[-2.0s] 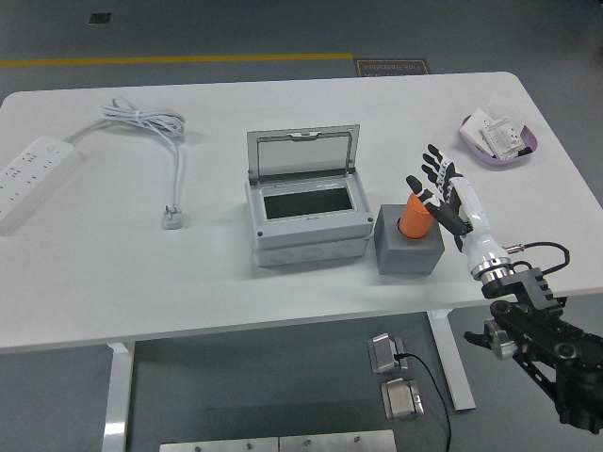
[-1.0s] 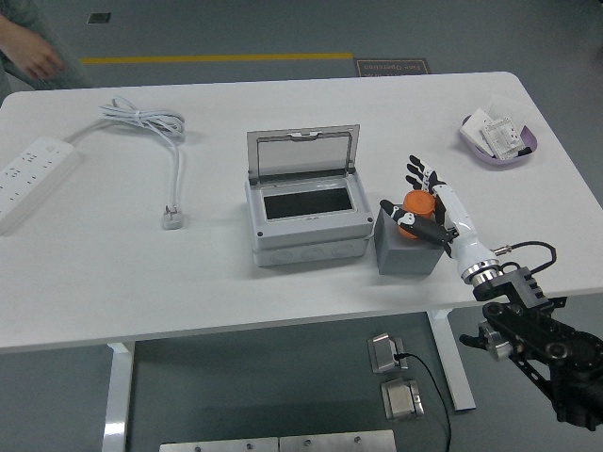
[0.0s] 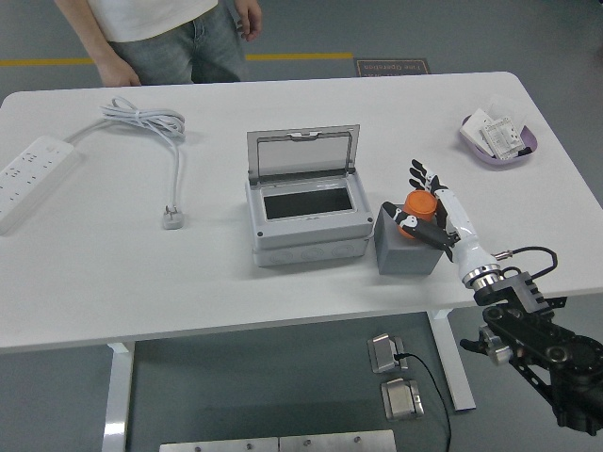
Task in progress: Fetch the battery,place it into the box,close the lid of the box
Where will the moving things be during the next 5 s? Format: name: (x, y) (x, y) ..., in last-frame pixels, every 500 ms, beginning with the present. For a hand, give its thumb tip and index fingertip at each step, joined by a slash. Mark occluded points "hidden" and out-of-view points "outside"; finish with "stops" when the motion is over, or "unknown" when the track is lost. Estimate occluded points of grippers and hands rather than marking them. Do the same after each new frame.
orange cylindrical battery: (416, 215) (418, 215) (418, 216) (416, 210) (415, 196) (414, 184) (410, 174) (386, 162) (349, 150) (321, 166) (322, 165)
five-fingered robot hand: (384, 203)/(414, 161) (395, 203)/(415, 162) (399, 203)/(411, 165) (398, 196)/(405, 158) (397, 180)/(402, 143) (395, 168)/(399, 130) (392, 162)/(387, 138) (361, 157)/(352, 135) (319, 160)/(308, 136) (295, 180)/(290, 143) (295, 178)/(290, 142)
human hand on the left: (139, 83)/(131, 95) (148, 82)/(140, 94) (183, 81)/(172, 89) (228, 89)/(218, 102) (264, 125)/(261, 151) (271, 137)/(272, 168) stops
human hand on the right: (244, 35)/(252, 40) (282, 59)/(296, 68) (310, 65)/(319, 79) (306, 99)/(314, 119) (299, 129)/(314, 161) (301, 133)/(316, 166) (303, 131)/(316, 164) (304, 131)/(316, 164) (305, 131)/(316, 164) (308, 128)/(317, 160) (309, 126)/(317, 158)

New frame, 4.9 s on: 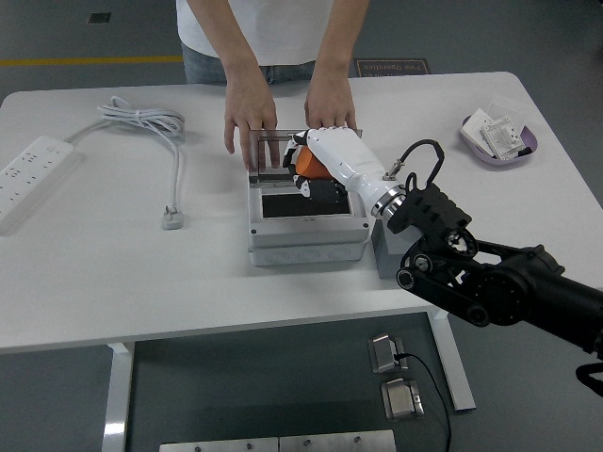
orange cylindrical battery: (322, 165) (323, 166) (327, 169) (332, 173) (333, 176) (334, 184) (336, 197) (331, 202) stops
five-fingered robot hand: (295, 178)/(289, 142) (296, 180)/(291, 142) (300, 182)/(296, 145) (305, 183)/(303, 151) (305, 186)/(302, 159) (302, 189)/(297, 172) (294, 201)/(292, 184) (275, 210)/(283, 184) (258, 187)/(266, 159) (303, 189)/(312, 163) (320, 186)/(331, 158)
human hand on the right: (309, 126)/(317, 158) (310, 125)/(317, 158) (310, 124)/(317, 158) (310, 124)/(317, 158) (310, 124)/(316, 158) (310, 123)/(316, 157) (310, 123)/(316, 156) (310, 123)/(316, 156) (310, 123)/(318, 156) (356, 161)/(363, 181) (378, 172)/(384, 187)

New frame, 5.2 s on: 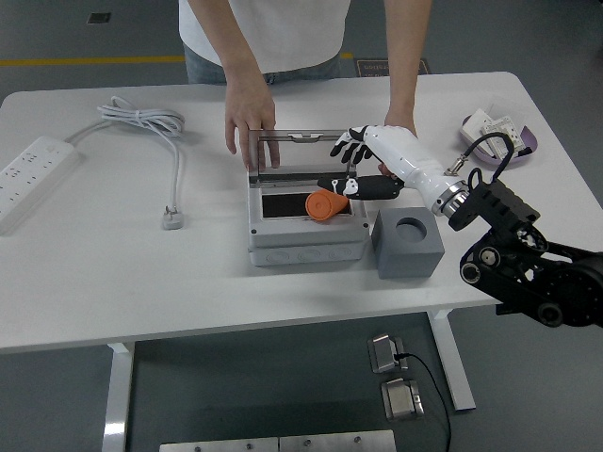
orange cylindrical battery: (328, 202) (318, 202) (299, 212) stops
transparent hinged box lid: (304, 153) (304, 153) (304, 153) (304, 153) (304, 153) (305, 155) (305, 166) (306, 179) (306, 188) (305, 198) (305, 198)
five-fingered robot hand: (318, 183)/(332, 154) (311, 176)/(323, 147) (301, 161)/(313, 128) (288, 150)/(301, 122) (303, 121)/(320, 102) (315, 131)/(332, 115) (299, 164)/(315, 144) (283, 189)/(295, 164) (283, 206)/(296, 182) (289, 208)/(301, 182) (328, 184)/(341, 159)
human hand on the left: (272, 136)/(276, 167) (272, 136)/(276, 167) (272, 136)/(276, 167) (271, 136)/(276, 167) (271, 136)/(276, 167) (271, 136)/(276, 167) (271, 136)/(276, 167) (271, 136)/(276, 167) (267, 124)/(270, 152) (204, 64)/(204, 81) (23, 13)/(34, 26)
human hand on the right: (381, 169)/(386, 185) (374, 167)/(358, 201) (357, 125)/(369, 144) (304, 118)/(316, 153) (305, 127)/(316, 164) (306, 130)/(316, 166) (307, 129)/(315, 161) (308, 127)/(314, 160) (308, 125)/(314, 159) (274, 116)/(280, 145) (131, 74)/(139, 82)

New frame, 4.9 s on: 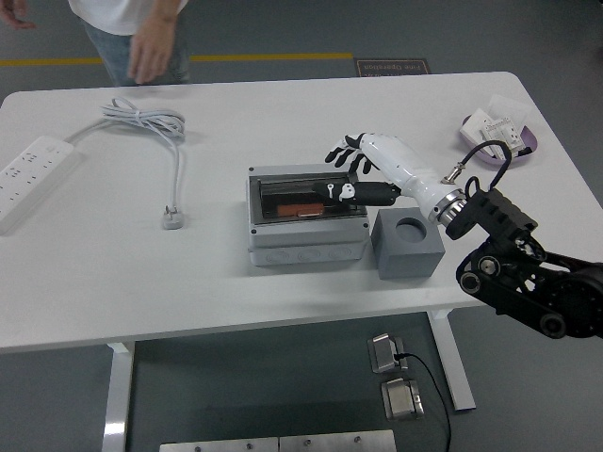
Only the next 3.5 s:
five-fingered robot hand: (314, 187)/(326, 161) (356, 186)/(369, 167) (347, 203)/(359, 185) (333, 205)/(344, 189) (326, 205)/(337, 190) (323, 210)/(333, 193) (317, 207)/(328, 192) (322, 204)/(333, 189)

